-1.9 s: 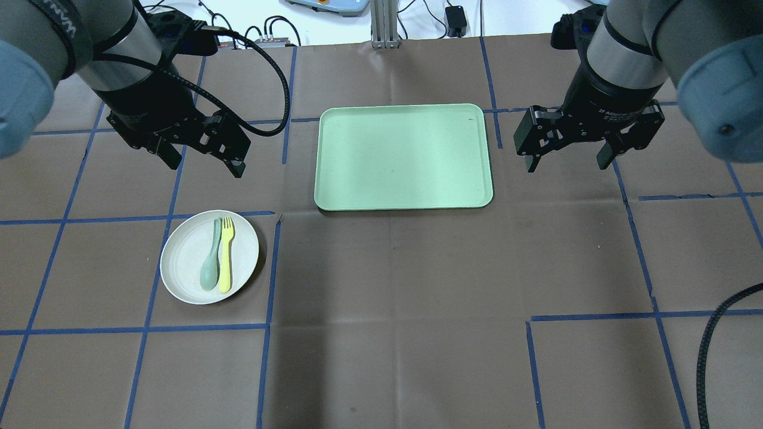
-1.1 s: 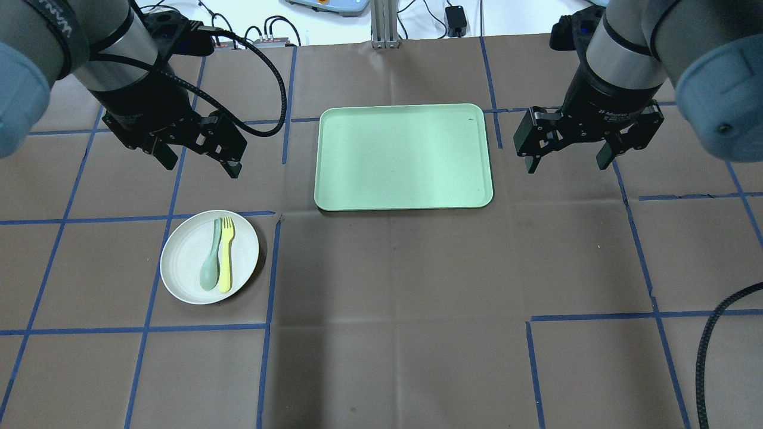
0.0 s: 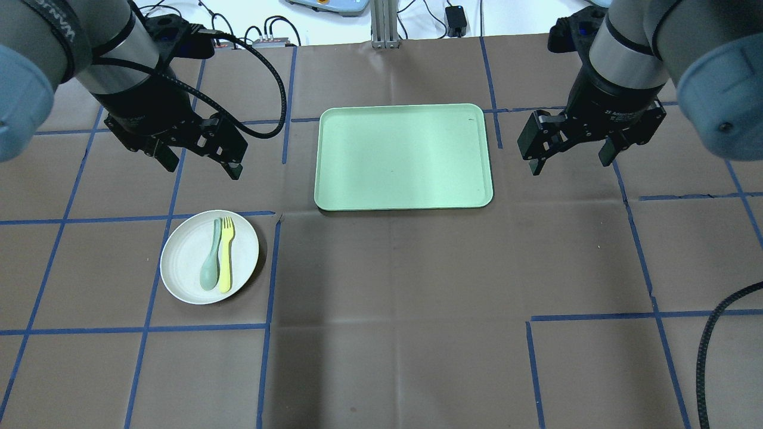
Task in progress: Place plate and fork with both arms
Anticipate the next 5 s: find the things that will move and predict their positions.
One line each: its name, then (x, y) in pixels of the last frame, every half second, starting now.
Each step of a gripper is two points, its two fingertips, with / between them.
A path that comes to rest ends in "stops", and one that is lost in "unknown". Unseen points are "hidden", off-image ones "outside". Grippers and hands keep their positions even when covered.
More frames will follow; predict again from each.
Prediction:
white round plate: (210, 256) (210, 256) (210, 256) (210, 256) (210, 256) (210, 256) (210, 256) (210, 256) (210, 256) (219, 248) (233, 234)
yellow plastic fork: (225, 255) (225, 255) (225, 255) (225, 255) (225, 255) (225, 255) (225, 255) (225, 255) (225, 255) (234, 246) (249, 232)
grey-green plastic spoon: (211, 256) (211, 256) (211, 256) (211, 256) (211, 256) (211, 256) (211, 256) (211, 256) (211, 256) (220, 248) (234, 234)
robot's left gripper: (178, 166)/(236, 173) (175, 167)/(232, 171) (155, 194)/(205, 195) (132, 232)/(176, 230) (134, 250)/(172, 244) (147, 238)/(180, 235) (147, 236)/(178, 235) (153, 243)/(178, 243) (163, 250)/(179, 249) (171, 252)/(174, 252) (180, 242)/(181, 242)

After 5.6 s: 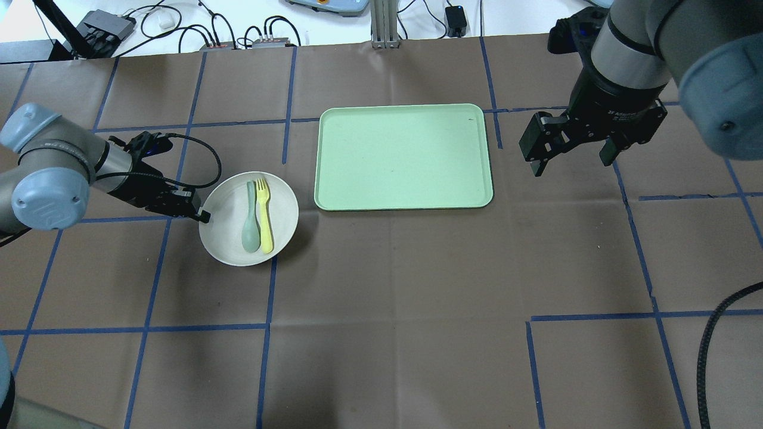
white round plate: (249, 218) (304, 174) (353, 146) (378, 139) (389, 139) stops
yellow plastic fork: (265, 216) (317, 172) (365, 145) (389, 139) (401, 139) stops
grey-green plastic spoon: (250, 219) (305, 175) (353, 148) (378, 141) (389, 142) stops
robot's left gripper: (206, 218)/(207, 218) (257, 174)/(258, 174) (315, 143)/(316, 142) (335, 138)/(336, 138) (345, 137)/(346, 137) (346, 139)/(353, 138) (316, 127)/(350, 120) (238, 121)/(292, 119) (167, 143)/(235, 147) (175, 157)/(240, 161) (184, 174)/(246, 178)
robot's right gripper: (538, 170)/(600, 161) (538, 170)/(600, 161) (538, 170)/(600, 161) (538, 170)/(600, 161) (537, 170)/(600, 161) (537, 170)/(600, 161) (537, 170)/(600, 161) (536, 166)/(599, 158) (533, 164)/(595, 156) (521, 154)/(580, 147) (479, 124)/(534, 118)

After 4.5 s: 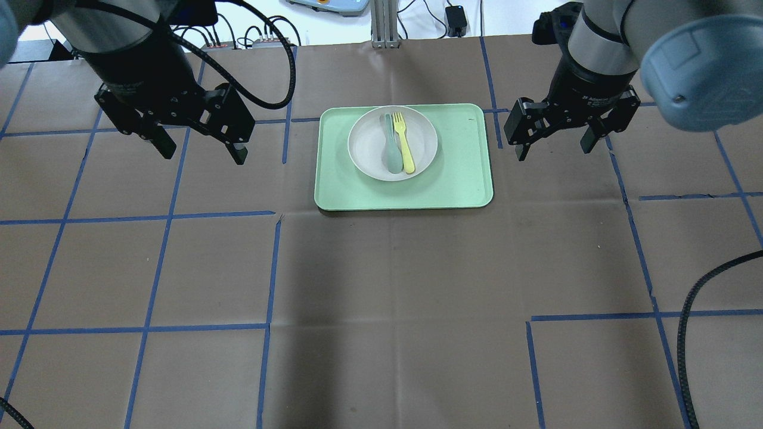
robot's left gripper: (174, 155)/(239, 159) (184, 174)/(246, 178) (181, 175)/(242, 179) (172, 175)/(233, 178) (173, 178)/(234, 180) (175, 187)/(236, 190) (174, 192)/(235, 195) stops
robot's right gripper: (522, 155)/(582, 149) (483, 125)/(538, 120) (420, 112)/(469, 107) (398, 122)/(441, 118) (406, 135)/(427, 133) (408, 141)/(421, 139) (404, 147)/(417, 145) (400, 151)/(413, 149) stops

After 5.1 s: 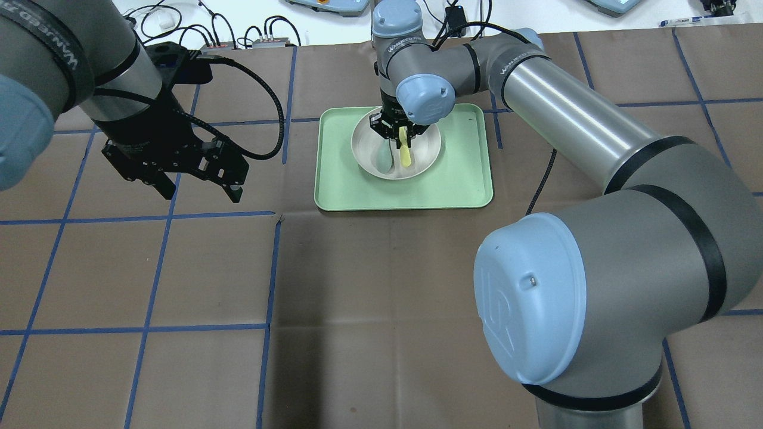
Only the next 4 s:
yellow plastic fork: (403, 136) (432, 133) (455, 135) (466, 147) stops
robot's right gripper: (401, 144)/(410, 143) (415, 137)/(424, 136) (458, 145)/(467, 145) (462, 154)/(471, 154) (461, 150)/(471, 150) (457, 131)/(497, 131) (491, 130)/(541, 127) (525, 163)/(584, 162) (531, 176)/(593, 175)

